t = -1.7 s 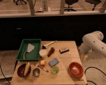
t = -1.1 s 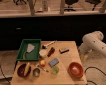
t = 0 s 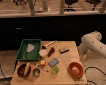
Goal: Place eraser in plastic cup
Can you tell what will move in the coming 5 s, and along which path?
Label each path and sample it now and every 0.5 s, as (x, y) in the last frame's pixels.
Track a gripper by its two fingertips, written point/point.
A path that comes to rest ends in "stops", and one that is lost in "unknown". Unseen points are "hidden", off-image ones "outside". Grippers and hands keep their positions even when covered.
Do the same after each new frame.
robot's right gripper: (81, 61)/(78, 50) (77, 61)/(74, 49) (76, 60)/(73, 49) (75, 59)/(72, 48) (74, 57)/(72, 48) (73, 57)/(71, 47) (73, 56)/(70, 47) (72, 55)/(70, 46) (71, 55)/(69, 46) (70, 55)/(68, 46) (70, 55)/(68, 47)

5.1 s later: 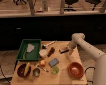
robot's right gripper: (70, 55)/(68, 47) (70, 56)/(67, 47) (70, 56)/(67, 47) (70, 56)/(67, 48) (70, 56)/(67, 48) (70, 56)/(67, 48) (70, 56)/(67, 47) (69, 55)/(66, 47) (68, 55)/(65, 47) (67, 53)/(65, 50) (66, 52)/(66, 51)

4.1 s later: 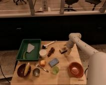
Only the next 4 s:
whiteboard eraser with black felt: (64, 50) (64, 51) (65, 52) (65, 52) (65, 53) (66, 54) (66, 54) (66, 55) (67, 56)
robot's right gripper: (68, 55)/(64, 47) (66, 53)/(65, 50) (66, 52)/(66, 51) (66, 52)/(66, 51) (67, 52)/(67, 51) (68, 52)/(68, 51) (69, 52)/(69, 52) (69, 53)/(69, 52) (69, 54)/(68, 54)

